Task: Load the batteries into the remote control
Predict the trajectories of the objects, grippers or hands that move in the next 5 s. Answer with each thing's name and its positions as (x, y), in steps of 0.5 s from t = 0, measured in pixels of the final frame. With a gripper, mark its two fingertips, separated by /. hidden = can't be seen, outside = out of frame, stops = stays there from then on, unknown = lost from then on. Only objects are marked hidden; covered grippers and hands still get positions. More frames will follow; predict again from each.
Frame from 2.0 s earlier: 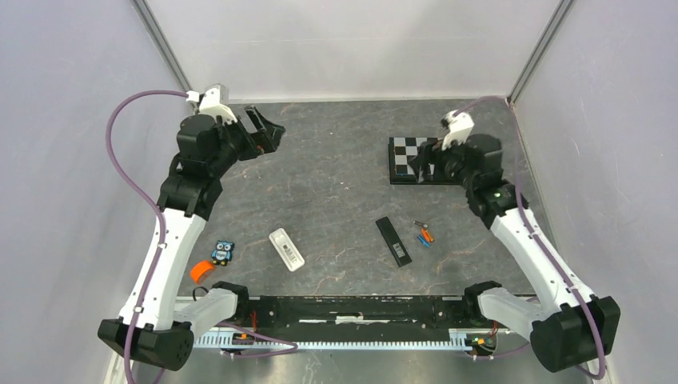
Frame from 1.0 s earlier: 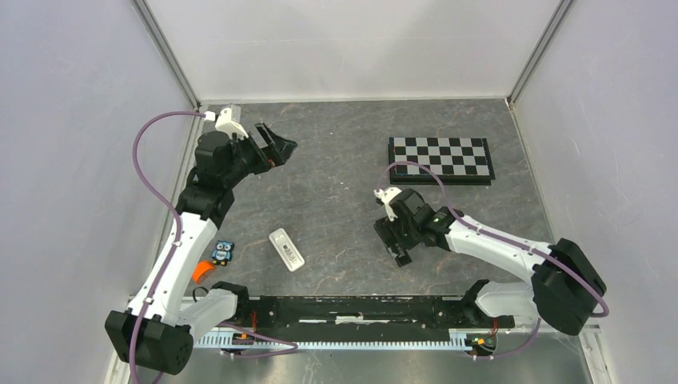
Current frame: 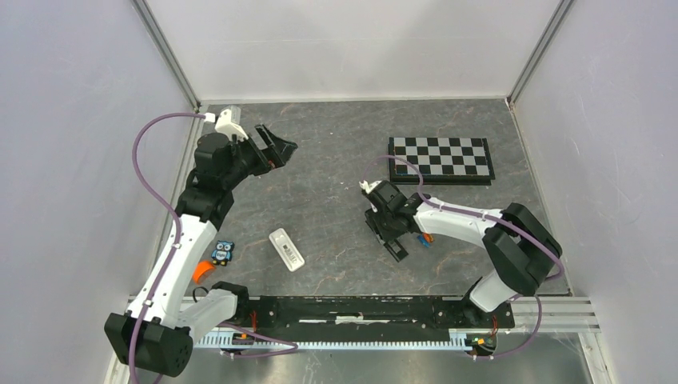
black remote control: (389, 239) (367, 202) (358, 187) (357, 177) (357, 167) (354, 168) (351, 171) (353, 176) (355, 184) (349, 132) (345, 119)
black battery cover: hidden (362, 178) (363, 173) (367, 164) (371, 155) (371, 156) (371, 159) (374, 163) (378, 170) (374, 130) (370, 125)
robot's left gripper: (272, 152)/(295, 144) (312, 190)/(332, 187) (336, 202)/(352, 202) (347, 201)/(350, 202) (346, 191)/(348, 193) (335, 192)/(336, 195) (333, 192)/(334, 195) (334, 198)/(334, 201) (332, 180)/(340, 209) (321, 141)/(338, 157) (339, 119)/(340, 117)
robot's right gripper: (381, 238)/(391, 233) (361, 193)/(371, 194) (342, 183)/(349, 189) (337, 173)/(355, 185) (364, 150)/(385, 139) (359, 172)/(364, 147) (354, 184)/(352, 167) (353, 186)/(349, 169) (354, 185)/(353, 182) (352, 125)/(352, 123) (351, 119)/(351, 119)

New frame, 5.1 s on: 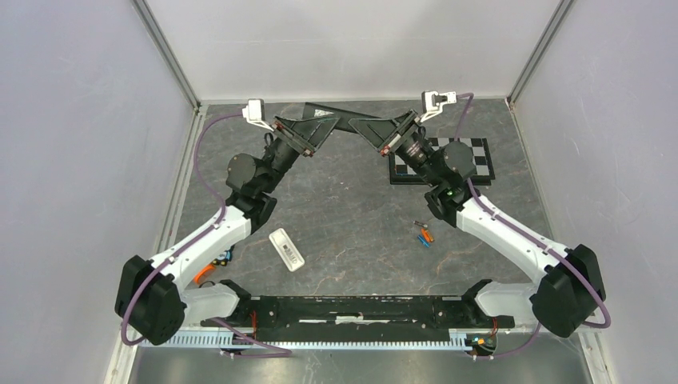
black remote control: (344, 119) (344, 125) (347, 138) (339, 137) (322, 128) (323, 149) (329, 174) (340, 180) (344, 176) (344, 170) (336, 168)
black battery cover: (370, 125) (369, 133) (371, 148) (366, 158) (361, 194) (369, 254) stops
robot's left gripper: (338, 116)/(338, 113) (335, 112)/(335, 112) (336, 123)/(337, 122) (332, 126)/(333, 124) (317, 115)/(318, 114) (319, 146)/(321, 145) (334, 175)/(336, 176) (347, 180)/(348, 182) (349, 167)/(348, 174) (344, 149)/(344, 154) (347, 152)/(348, 153)
robot's right gripper: (350, 119)/(351, 120) (349, 123)/(349, 123) (353, 140)/(353, 140) (359, 142)/(360, 144) (366, 132)/(366, 138) (365, 174)/(379, 174) (379, 200)/(396, 192) (345, 213)/(349, 194) (342, 198)/(342, 197) (341, 188)/(341, 187) (337, 187)/(337, 186)

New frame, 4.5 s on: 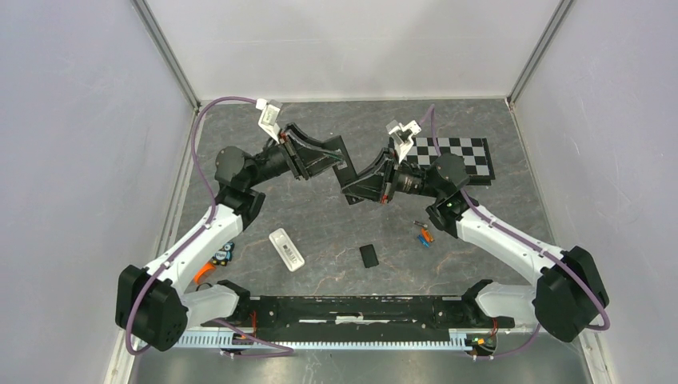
black remote control: (344, 170) (335, 167) (325, 167) (317, 172) (320, 173) (321, 174) (322, 174) (323, 174) (331, 169) (343, 159) (346, 156)
orange battery: (427, 236) (427, 236) (427, 236) (427, 236) (427, 236) (427, 236) (425, 235) (422, 234) (400, 202) (363, 166) (353, 166)
robot's left gripper: (343, 149)/(344, 154) (347, 152)/(348, 153) (325, 150)/(327, 150) (320, 156)/(322, 156) (323, 158)/(325, 158) (324, 159)/(326, 159) (324, 159)/(327, 160) (325, 159)/(327, 160) (330, 154)/(332, 154) (346, 143)/(347, 142) (346, 139)/(347, 138)
robot's right gripper: (341, 188)/(341, 187) (337, 187)/(337, 186) (359, 177)/(372, 168) (410, 209)/(417, 206) (418, 229)/(422, 227) (420, 232)/(426, 230) (421, 232)/(424, 231) (422, 232)/(422, 232) (400, 194)/(400, 194) (357, 150)/(357, 150) (353, 157)/(353, 157)

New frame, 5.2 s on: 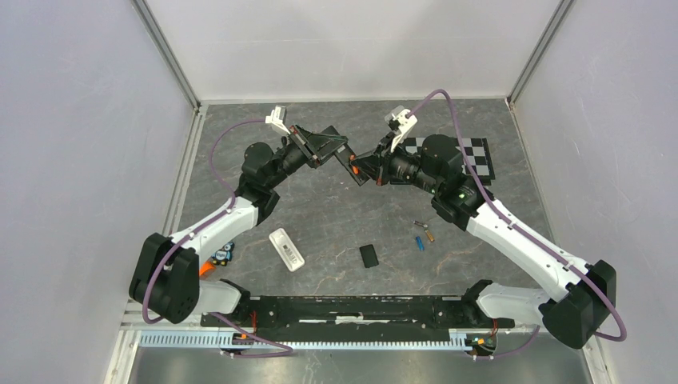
black remote control: (346, 156) (347, 156) (347, 156) (347, 156) (345, 150) (345, 150) (345, 148) (344, 147) (338, 154) (330, 162) (322, 171)
orange battery: (354, 168) (356, 172) (357, 174) (357, 172) (356, 168) (357, 168) (357, 168) (357, 168) (350, 173) (340, 179) (331, 186)
robot's left gripper: (346, 139)/(347, 138) (348, 139)/(348, 138) (348, 138)/(349, 137) (348, 139)/(349, 138) (347, 132)/(347, 131) (346, 131)/(347, 131) (346, 130)/(347, 130) (345, 129)/(346, 128) (333, 132)/(334, 131) (320, 151)/(321, 150) (320, 156)/(321, 155)
robot's right gripper: (353, 159)/(353, 159) (356, 165)/(356, 165) (354, 168)/(357, 164) (347, 169)/(363, 155) (353, 156)/(370, 158) (345, 152)/(354, 163) (344, 155)/(348, 163) (345, 157)/(347, 162) (369, 147)/(382, 153) (408, 191)/(420, 190) (421, 237)/(428, 235)

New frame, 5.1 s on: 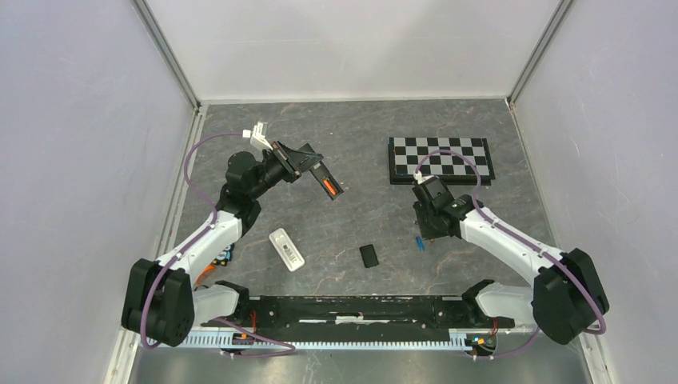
black remote control: (321, 172) (321, 172) (321, 173) (325, 176) (336, 182) (346, 187) (353, 190) (353, 189) (353, 188) (353, 173) (354, 161)
orange battery: (329, 187) (329, 187) (329, 188) (332, 191) (341, 197) (350, 202) (356, 205) (357, 203) (358, 201) (360, 184) (362, 171)
black battery: hidden hidden hidden hidden hidden hidden (368, 203) (365, 201) (362, 200) (364, 182) (365, 168)
robot's left gripper: (320, 156)/(321, 155) (320, 156)/(321, 155) (320, 157)/(321, 156) (320, 157)/(322, 156) (324, 158)/(325, 157) (350, 178)/(351, 177) (356, 177)/(357, 176) (357, 176)/(358, 175) (357, 174)/(358, 173) (359, 160)/(359, 158) (355, 149)/(354, 146)
robot's right gripper: (424, 234)/(431, 233) (424, 233)/(433, 231) (420, 228)/(431, 225) (422, 219)/(427, 218) (418, 214)/(419, 214) (387, 198)/(388, 198) (366, 205)/(367, 205) (365, 209)/(367, 208) (361, 207)/(369, 203) (359, 181)/(377, 174) (369, 156)/(385, 155)

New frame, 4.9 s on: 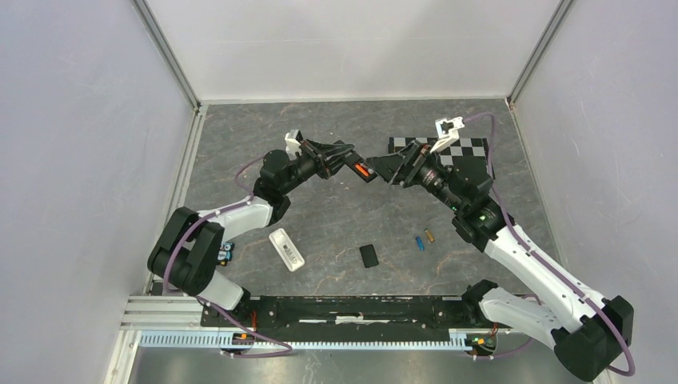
black remote control: (354, 161) (357, 161) (359, 161) (362, 160) (362, 160) (361, 161) (359, 161) (332, 171) (301, 186) (293, 188) (287, 198)
orange battery: (361, 171) (364, 170) (366, 169) (369, 169) (369, 170) (368, 172) (366, 174) (341, 184) (310, 200) (302, 203) (298, 213)
black battery: (364, 168) (367, 167) (370, 167) (373, 167) (373, 168) (371, 170) (370, 172) (345, 182) (314, 198) (306, 201) (301, 210)
robot's left gripper: (355, 149)/(354, 147) (354, 146)/(354, 143) (358, 143)/(357, 141) (362, 146)/(361, 143) (362, 147)/(362, 145) (360, 148)/(360, 146) (360, 145)/(360, 143) (335, 146)/(336, 145) (297, 172)/(299, 171) (290, 175)/(292, 174) (284, 183)/(286, 182)
robot's right gripper: (367, 158)/(384, 157) (371, 159)/(383, 161) (374, 158)/(382, 162) (374, 159)/(386, 164) (371, 163)/(377, 166) (369, 169)/(370, 170) (369, 164)/(376, 167) (370, 172)/(388, 169) (360, 247)/(379, 235) (346, 225)/(364, 226) (354, 235)/(366, 243)

